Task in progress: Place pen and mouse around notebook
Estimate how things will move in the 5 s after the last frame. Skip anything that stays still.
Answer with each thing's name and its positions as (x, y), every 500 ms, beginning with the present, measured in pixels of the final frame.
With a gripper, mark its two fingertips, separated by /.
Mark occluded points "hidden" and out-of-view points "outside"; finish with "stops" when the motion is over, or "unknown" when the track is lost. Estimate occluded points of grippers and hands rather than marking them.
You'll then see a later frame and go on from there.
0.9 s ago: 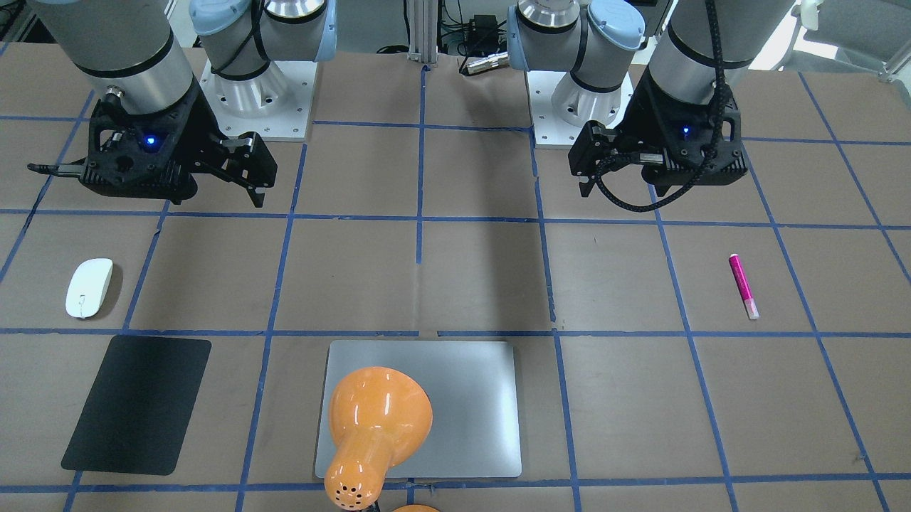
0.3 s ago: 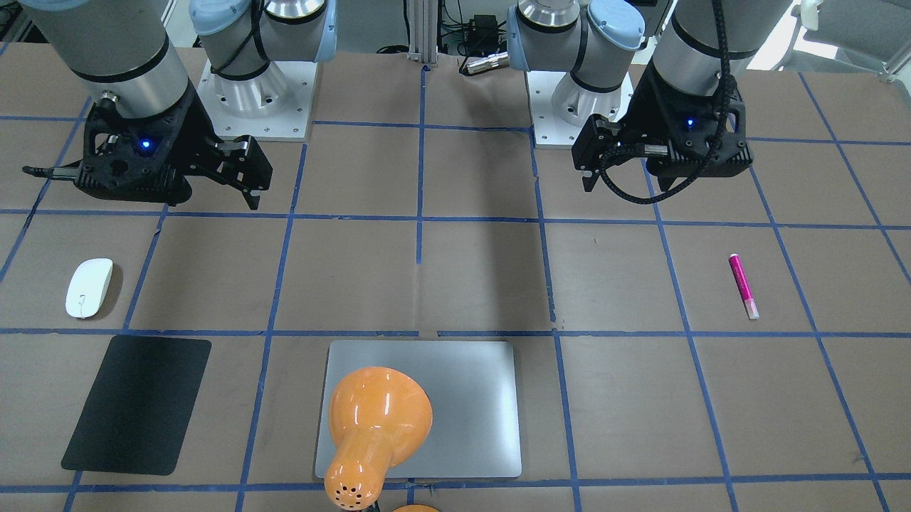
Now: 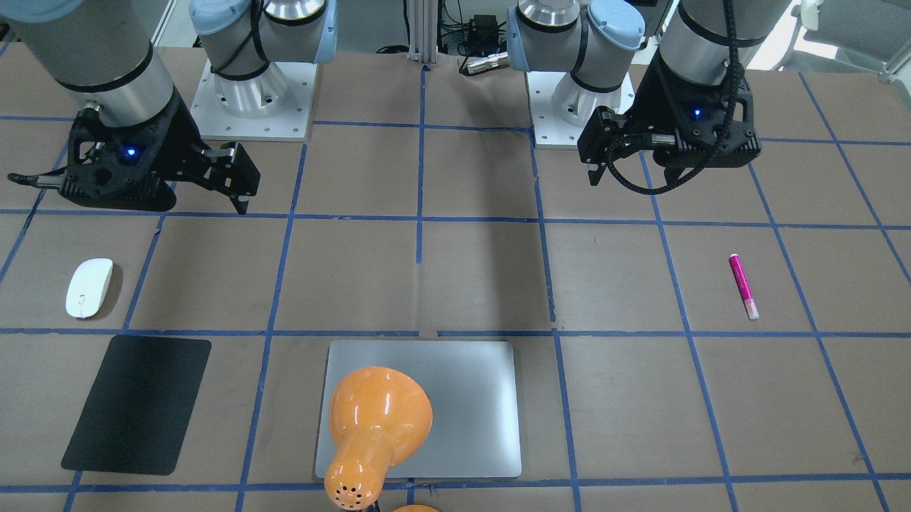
white computer mouse: (90, 287) (90, 287) (90, 287) (90, 287) (86, 290) (79, 297) (72, 303) (88, 326) (123, 362) (144, 384) (144, 383)
pink pen: (743, 286) (743, 286) (743, 286) (743, 286) (744, 286) (745, 286) (747, 286) (701, 286) (618, 287) (546, 286) (490, 284)
robot's left gripper: (664, 181)/(595, 181) (674, 180)/(607, 181) (771, 216)/(709, 212) (795, 280)/(745, 279) (772, 297)/(729, 296) (760, 294)/(739, 294) (750, 295)/(742, 295) (733, 287)/(725, 289) (650, 293)/(644, 298) (532, 289)/(528, 297) (448, 285)/(445, 293)
robot's right gripper: (241, 208)/(168, 204) (167, 227)/(99, 223) (123, 250)/(61, 247) (129, 268)/(73, 266) (119, 278)/(66, 278) (120, 287)/(69, 288) (102, 298)/(66, 298) (123, 339)/(84, 339) (163, 376)/(127, 376) (171, 379)/(115, 379) (182, 328)/(117, 330)

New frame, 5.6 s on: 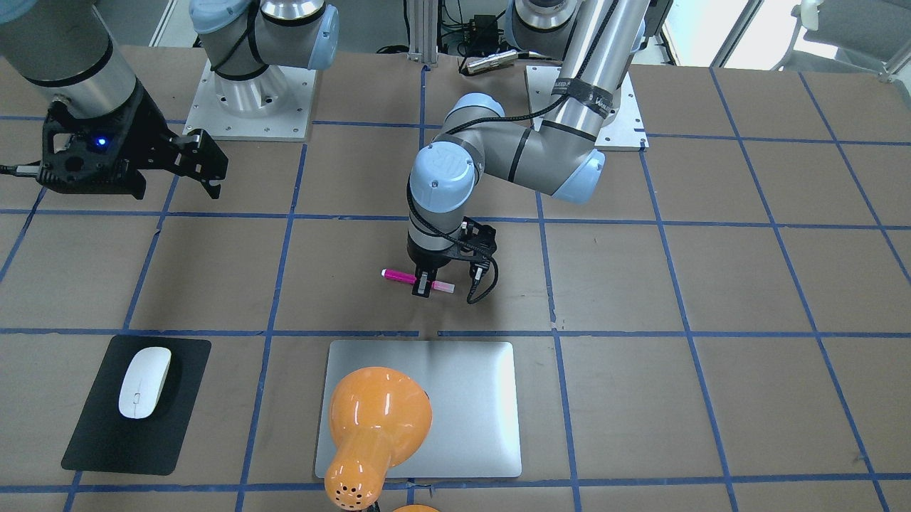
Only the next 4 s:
robot's left gripper: (426, 277)/(423, 289) (446, 251)/(422, 290) (522, 225)/(471, 248) (641, 201)/(577, 208) (661, 189)/(596, 191) (657, 194)/(591, 196) (662, 195)/(596, 199) stops
robot's right gripper: (216, 194)/(147, 195) (238, 197)/(169, 197) (253, 210)/(182, 209) (248, 219)/(175, 218) stops

